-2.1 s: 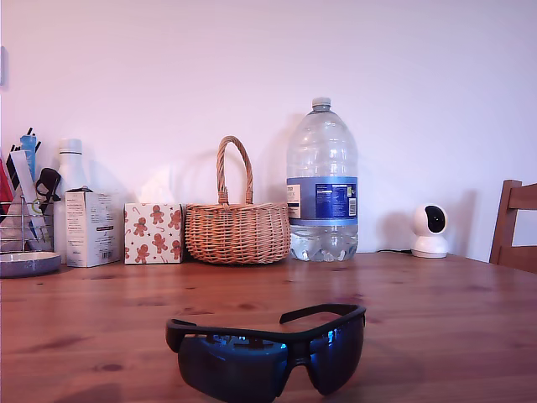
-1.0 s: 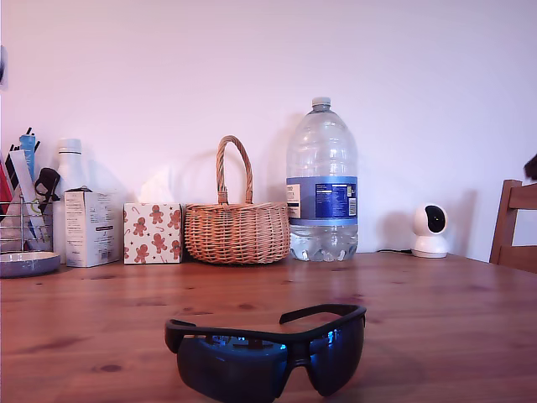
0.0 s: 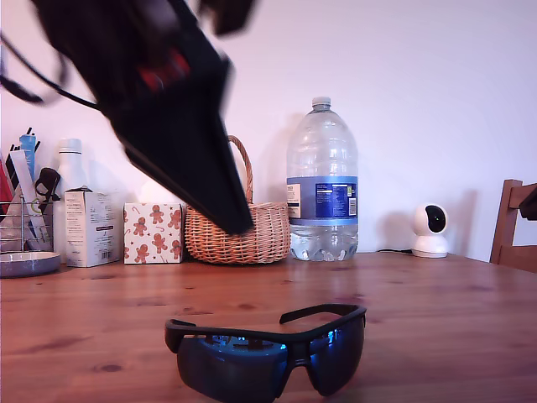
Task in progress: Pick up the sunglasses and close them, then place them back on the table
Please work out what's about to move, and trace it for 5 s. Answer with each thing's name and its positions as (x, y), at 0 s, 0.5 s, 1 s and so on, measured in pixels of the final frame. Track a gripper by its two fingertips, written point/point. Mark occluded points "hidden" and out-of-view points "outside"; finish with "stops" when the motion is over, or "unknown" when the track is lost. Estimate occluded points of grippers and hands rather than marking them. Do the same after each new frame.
black sunglasses with blue lenses: (268, 353) (268, 353) (268, 354) (268, 354) (274, 354) (286, 354) (278, 312) (264, 260) (257, 218) (272, 222) (282, 221)
robot's left gripper: (237, 230)/(244, 229) (280, 308)/(298, 330) (301, 346)/(321, 376) (296, 364)/(303, 379) (306, 361)/(313, 375) (316, 363)/(318, 367) (310, 290)/(312, 293) (295, 227)/(297, 229) (275, 228)/(277, 230) (297, 238)/(299, 242) (304, 222)/(307, 226)
robot's right gripper: (528, 216)/(529, 216) (529, 216)/(530, 216) (529, 216)/(530, 216) (529, 216)/(530, 216) (529, 216)/(530, 216) (524, 215)/(525, 216) (488, 199)/(489, 199) (457, 125)/(461, 134) (407, 128)/(414, 162) (349, 107)/(351, 138) (333, 132)/(335, 160)

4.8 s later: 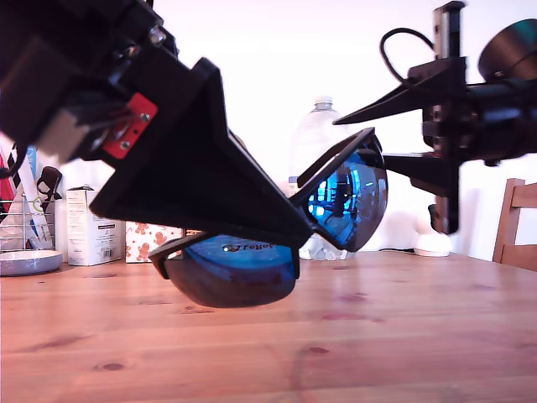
black sunglasses with blue lenses: (279, 223) (286, 216) (294, 199) (295, 193) (296, 186) (298, 180) (300, 179) (318, 155) (351, 123) (361, 113) (337, 130)
robot's left gripper: (301, 227)/(304, 231) (307, 219)/(310, 223) (315, 205)/(318, 209) (315, 198)/(318, 203) (297, 200)/(299, 205) (290, 202)/(291, 207) (307, 199)/(309, 205) (331, 165)/(335, 168) (373, 103)/(379, 102) (381, 86)/(387, 85) (356, 110)/(361, 109)
robot's right gripper: (339, 126)/(341, 155) (307, 162)/(309, 189) (297, 157)/(299, 186) (256, 158)/(259, 192) (264, 140)/(265, 178) (261, 134)/(260, 171) (278, 155)/(279, 187) (283, 193)/(286, 207) (277, 175)/(283, 206) (244, 130)/(246, 168) (256, 87)/(249, 132)

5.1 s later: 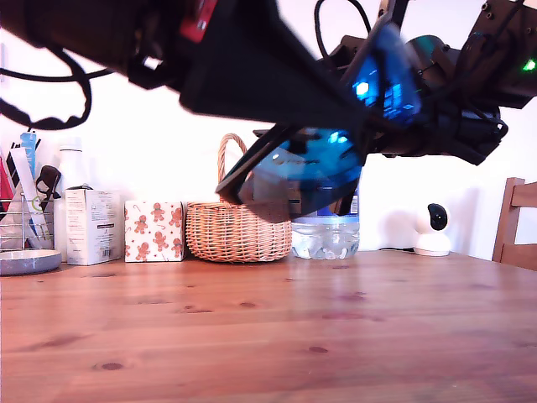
black sunglasses with blue lenses: (331, 134) (303, 141) (279, 153) (276, 158) (279, 165) (258, 195) (243, 216) (231, 222) (228, 230) (242, 279) (234, 338)
robot's left gripper: (349, 117)/(354, 116) (310, 141)/(314, 141) (276, 161)/(278, 162) (284, 160)/(287, 161) (290, 167)/(293, 168) (266, 204)/(269, 206) (256, 218)/(258, 220) (245, 224)/(247, 226) (252, 194)/(256, 193) (285, 261)/(290, 259) (277, 321)/(287, 316)
robot's right gripper: (262, 83)/(254, 129) (274, 91)/(267, 136) (274, 93)/(269, 134) (264, 115)/(262, 152) (259, 136)/(264, 164) (308, 190)/(309, 191) (375, 137)/(376, 137) (480, 137)/(481, 137) outside outside (534, 83)/(535, 83)

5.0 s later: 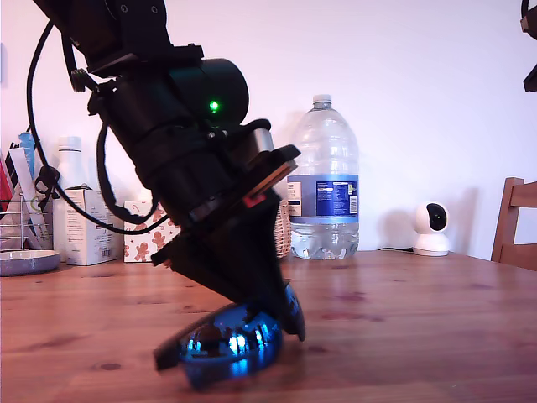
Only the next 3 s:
black sunglasses with blue lenses: (234, 338) (242, 343) stops
robot's left gripper: (277, 321)/(287, 316) (259, 326)/(288, 311) (248, 199)/(256, 193) (207, 138)/(207, 138) (82, 129)/(82, 129) outside outside
robot's right gripper: (534, 83)/(535, 83) (534, 84)/(535, 84) (535, 89)/(535, 89) outside outside outside outside

